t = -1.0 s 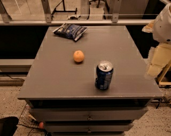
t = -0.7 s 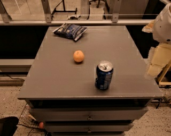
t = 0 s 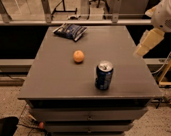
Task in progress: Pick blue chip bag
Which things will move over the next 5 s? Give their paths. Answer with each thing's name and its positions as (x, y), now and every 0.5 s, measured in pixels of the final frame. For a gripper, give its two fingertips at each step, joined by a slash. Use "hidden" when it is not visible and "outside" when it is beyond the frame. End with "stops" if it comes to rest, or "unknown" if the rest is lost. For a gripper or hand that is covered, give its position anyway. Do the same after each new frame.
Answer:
robot gripper with yellow fingers: (136, 56)/(138, 47) (128, 40)/(130, 33) (121, 32)/(123, 27) (108, 28)/(109, 23) (93, 25)/(95, 20) (83, 28)/(85, 22) (74, 33)/(76, 25) (71, 35)/(73, 27) (68, 37)/(70, 29) (67, 39)/(69, 30) (66, 39)/(68, 31)

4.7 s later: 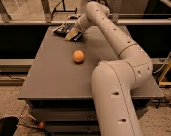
blue chip bag: (70, 31) (68, 31) (67, 31) (67, 30) (67, 30) (67, 30) (67, 30) (67, 30) (67, 30) (68, 29) (71, 25)
robot gripper with yellow fingers: (66, 40)/(68, 31) (66, 39)/(68, 32) (66, 38)/(67, 33) (67, 37)/(67, 34) (67, 37)/(67, 34) (67, 37)/(67, 34) (67, 37)/(67, 34) (67, 37)/(67, 34) (67, 37)/(67, 34) (68, 36)/(68, 33) (71, 32)/(71, 29)

